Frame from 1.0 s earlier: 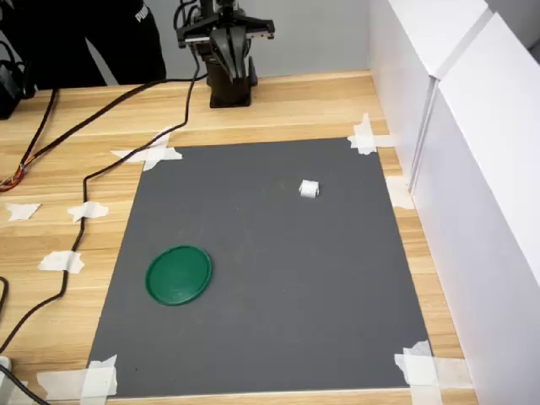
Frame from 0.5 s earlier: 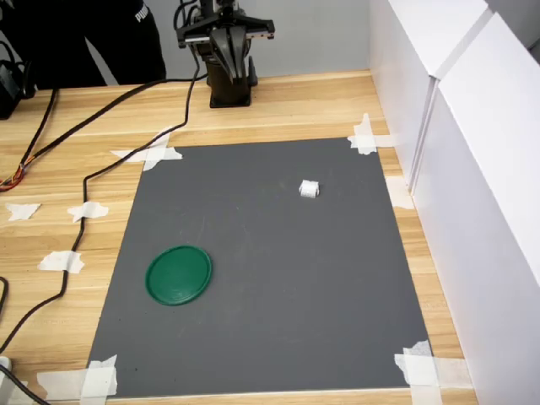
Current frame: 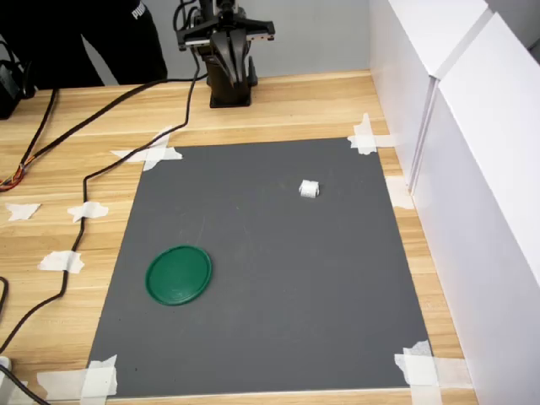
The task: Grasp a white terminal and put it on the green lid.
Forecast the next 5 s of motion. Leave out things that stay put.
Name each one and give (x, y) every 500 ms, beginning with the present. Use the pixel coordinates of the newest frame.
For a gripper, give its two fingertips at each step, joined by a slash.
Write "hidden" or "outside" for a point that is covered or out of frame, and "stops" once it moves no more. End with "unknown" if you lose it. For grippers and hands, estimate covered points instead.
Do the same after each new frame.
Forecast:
gripper: (238, 88)/(238, 88) (237, 75)/(237, 75) (246, 64)/(246, 64) (253, 65)/(253, 65) (282, 66)/(264, 83) (320, 93)/(295, 119) (328, 128)/(312, 156) (319, 151)/(306, 179) (319, 166)/(306, 194) (317, 172)/(304, 199) (318, 176)/(306, 204)

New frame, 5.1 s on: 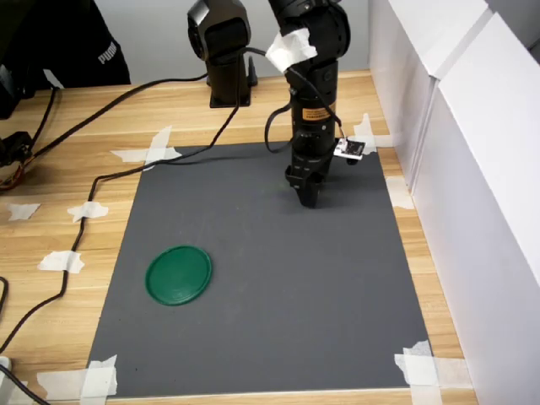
white terminal block: (309, 189) (309, 189) (310, 190) (286, 182) (262, 174) (170, 208) (178, 247) (178, 263) stops
gripper: (318, 176)/(306, 204) (309, 173)/(295, 201) (309, 176)/(299, 198) (310, 180)/(303, 192) (263, 167)/(246, 179) (178, 201)/(156, 212) (189, 237)/(169, 249) (183, 253)/(164, 265) (191, 245)/(154, 270) (192, 177)/(157, 191) (198, 16)/(198, 16)

